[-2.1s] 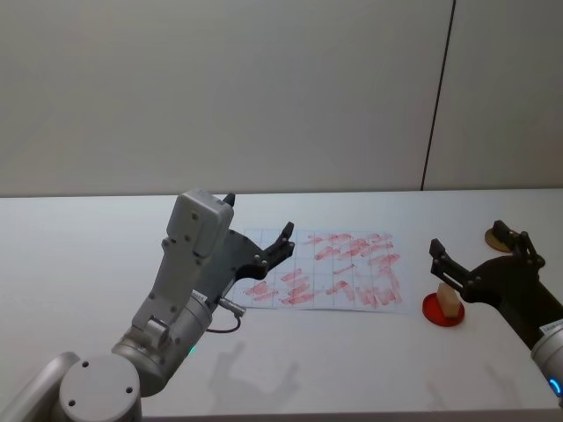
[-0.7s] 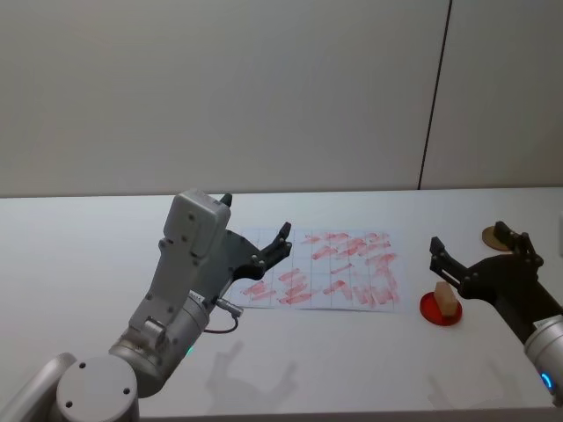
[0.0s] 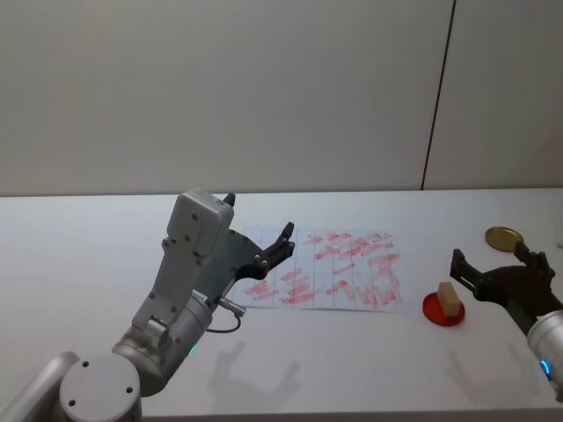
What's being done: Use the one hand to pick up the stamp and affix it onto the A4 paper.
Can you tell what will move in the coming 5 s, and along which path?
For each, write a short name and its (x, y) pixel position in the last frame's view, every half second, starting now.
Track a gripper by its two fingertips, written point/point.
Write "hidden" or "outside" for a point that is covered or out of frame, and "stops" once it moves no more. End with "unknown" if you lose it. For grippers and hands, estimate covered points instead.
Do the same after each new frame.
wooden block stamp: (449, 300) (449, 300) (449, 300) (449, 300) (449, 300) (448, 300) (448, 299) (449, 300) (451, 294) (442, 274) (423, 248)
robot's right gripper: (453, 256)/(511, 248) (451, 265)/(505, 260) (444, 274)/(496, 270) (431, 285)/(481, 281) (425, 290)/(469, 286) (433, 290)/(456, 288) (440, 292)/(451, 291) (440, 294)/(451, 293) (441, 295)/(453, 294) (437, 258)/(449, 257) (421, 213)/(433, 212)

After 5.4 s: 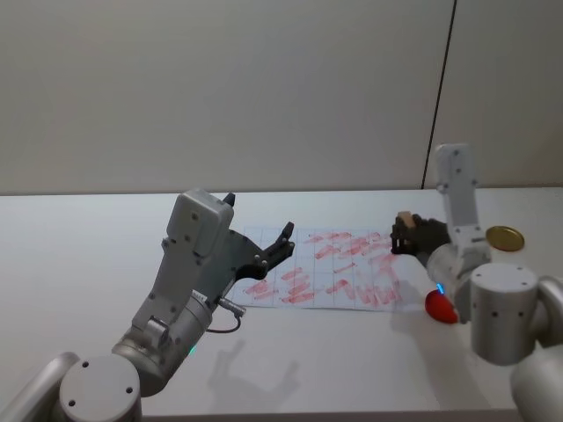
wooden block stamp: (407, 228) (385, 248) (373, 261) (365, 268) (362, 274) (359, 280) (364, 280) (369, 281) (375, 281) (377, 282) (375, 276)
white paper with red marks: (320, 269) (320, 269) (320, 269) (320, 269) (319, 269) (318, 270) (323, 270) (328, 269) (333, 269) (337, 269) (334, 264)
robot's right gripper: (398, 220)/(410, 218) (376, 241)/(387, 238) (363, 255)/(374, 252) (357, 262)/(368, 259) (354, 269)/(364, 265) (352, 275)/(362, 272) (354, 279)/(364, 276) (361, 279)/(371, 276) (366, 278)/(376, 275) (369, 279)/(379, 277) (365, 272)/(376, 270)

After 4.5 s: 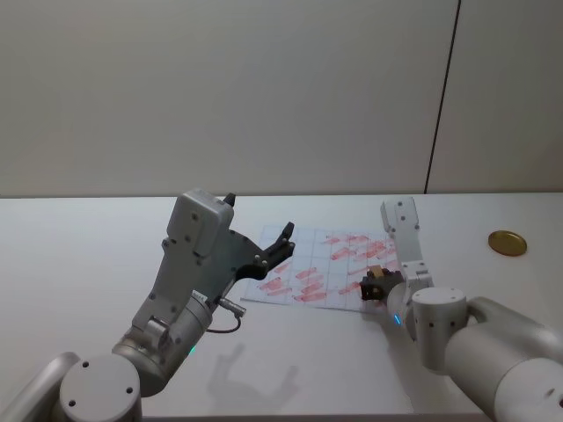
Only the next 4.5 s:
wooden block stamp: (377, 282) (375, 276) (361, 217) (377, 189) (411, 221) (445, 252) (457, 276) (456, 295) (457, 301) (457, 301)
robot's right gripper: (369, 279)/(379, 277) (365, 272)/(376, 270) (350, 213)/(360, 211) (367, 184)/(379, 182) (415, 199)/(427, 198) (444, 241)/(456, 239) (447, 277)/(459, 275) (438, 288)/(457, 284) (426, 273)/(467, 266) (433, 240)/(487, 233)

